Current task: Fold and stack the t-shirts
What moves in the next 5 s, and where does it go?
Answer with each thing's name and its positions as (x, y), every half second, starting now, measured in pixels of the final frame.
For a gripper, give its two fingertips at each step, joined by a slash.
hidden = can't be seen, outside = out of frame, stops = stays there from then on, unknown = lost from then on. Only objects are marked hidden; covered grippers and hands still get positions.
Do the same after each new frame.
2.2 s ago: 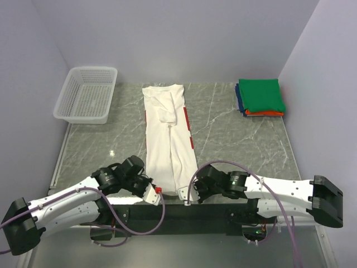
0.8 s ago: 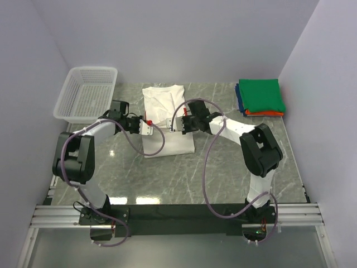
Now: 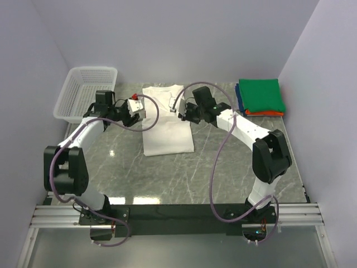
white t-shirt with red Coca-Cola print: (167, 121) (167, 121) (166, 127) (166, 129) (165, 129) (165, 129) (165, 129) (165, 145) (167, 152) (165, 149) (165, 154)
robot's left gripper: (141, 112)/(143, 120) (152, 129)/(155, 130) (152, 141)/(154, 141) (141, 145)/(145, 153) (147, 162)/(148, 173) (148, 161)/(148, 169) (148, 166)/(148, 166) (146, 173)/(146, 173) (143, 168)/(143, 168) (143, 138)/(143, 138) (143, 148)/(143, 148)
robot's right gripper: (186, 119)/(186, 116) (180, 135)/(181, 135) (183, 147)/(184, 147) (192, 153)/(195, 148) (191, 163)/(191, 156) (191, 165)/(191, 158) (190, 160)/(190, 160) (194, 173)/(194, 173) (196, 161)/(196, 161) (186, 139)/(186, 139) (185, 150)/(185, 150)

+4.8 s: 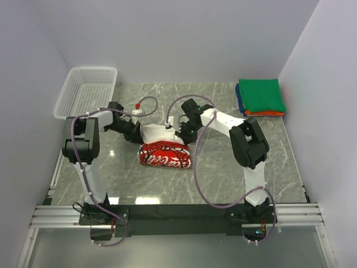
white t-shirt with red Coca-Cola print: (165, 146) (165, 165) (166, 166) (166, 166) (166, 166) (166, 165) (166, 163) (166, 158) (168, 155) (167, 150) (167, 150)
robot's left gripper: (144, 143)/(144, 143) (142, 156)/(142, 156) (148, 140)/(149, 148) (165, 153)/(164, 159) (166, 160)/(165, 164) (166, 161)/(166, 161) (168, 146)/(168, 146) (169, 136)/(169, 136) (169, 136)/(169, 136) (164, 118)/(166, 125) (144, 125)/(148, 128)
robot's right gripper: (185, 144)/(185, 144) (188, 161)/(188, 161) (181, 131)/(181, 129) (170, 138)/(171, 138) (167, 143)/(168, 143) (167, 147)/(167, 147) (166, 149)/(167, 149) (166, 150)/(167, 150) (178, 132)/(180, 133) (190, 123)/(195, 123) (184, 129)/(188, 129)

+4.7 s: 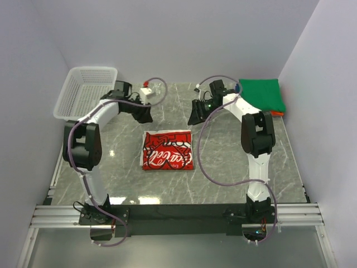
white t-shirt with red Coca-Cola print: (167, 150) (167, 150) (167, 149) (164, 147) (164, 146) (165, 141) (166, 136) stops
robot's left gripper: (150, 116)/(153, 121) (145, 131)/(149, 132) (147, 133)/(147, 133) (146, 127)/(147, 127) (143, 108)/(147, 110) (157, 139)/(159, 137) (155, 123)/(158, 122) (157, 144)/(159, 142) (152, 141)/(154, 140) (154, 151)/(155, 150) (152, 134)/(157, 138)
robot's right gripper: (187, 125)/(191, 125) (184, 130)/(187, 130) (188, 132)/(188, 132) (191, 124)/(191, 124) (181, 119)/(185, 119) (173, 135)/(175, 137) (182, 120)/(184, 121) (171, 145)/(173, 147) (176, 140)/(178, 141) (176, 150)/(177, 151) (191, 133)/(195, 134)

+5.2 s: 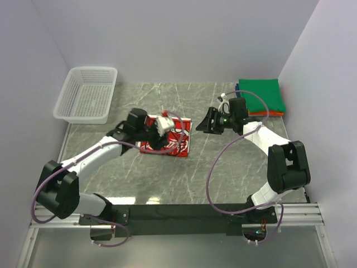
white t-shirt with red Coca-Cola print: (165, 136) (165, 136) (165, 136) (167, 133) (169, 132) (170, 132) (172, 131) (181, 124) (200, 109) (223, 103) (239, 94)
robot's left gripper: (165, 134)/(169, 143) (180, 151)/(180, 159) (182, 152)/(182, 153) (185, 145)/(185, 145) (189, 142)/(189, 142) (190, 141)/(190, 141) (189, 138)/(190, 140) (167, 121)/(171, 130) (154, 128)/(159, 135) stops
robot's right gripper: (196, 129)/(202, 131) (200, 134)/(207, 139) (198, 135)/(204, 142) (195, 132)/(200, 142) (187, 128)/(191, 137) (183, 124)/(186, 131) (184, 126)/(184, 126) (192, 116)/(192, 116) (215, 96)/(215, 96) (234, 85)/(234, 85) (243, 75)/(243, 75)

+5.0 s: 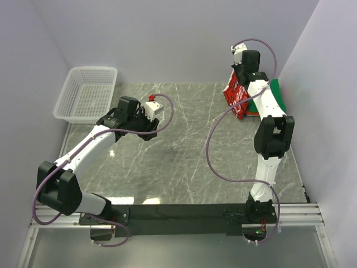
white t-shirt with red Coca-Cola print: (239, 94) (241, 89) (243, 85) (249, 84) (256, 88) (256, 95) (259, 95) stops
robot's left gripper: (151, 128)/(157, 135) (151, 128)/(157, 135) (151, 128)/(157, 135) (152, 128)/(158, 134) (153, 125)/(159, 131) (154, 126)/(160, 132) (154, 126)/(160, 132) (154, 125)/(160, 131) (151, 124)/(158, 130) stops
robot's right gripper: (243, 75)/(243, 75) (244, 70)/(244, 70) (247, 66)/(247, 66) (258, 66)/(258, 66) (270, 71)/(270, 71) (273, 84)/(273, 84) (271, 92)/(284, 89) (279, 86)/(294, 83) (277, 77)/(277, 77) (276, 94)/(276, 94) (287, 95)/(287, 95)

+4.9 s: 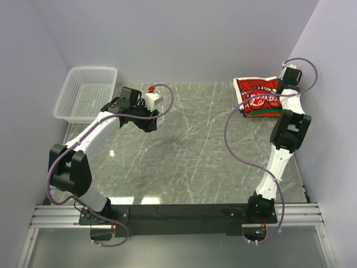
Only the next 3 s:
robot's left gripper: (150, 123)/(157, 129) (150, 120)/(156, 126) (150, 120)/(156, 126) (149, 121)/(155, 127) (146, 119)/(155, 126) (130, 105)/(145, 111) (126, 124)/(142, 129)
robot's right gripper: (285, 94)/(285, 94) (287, 94)/(287, 94) (272, 78)/(272, 78) (275, 86)/(275, 86) (282, 87)/(283, 87) (262, 71)/(282, 68) (216, 131)/(231, 126)

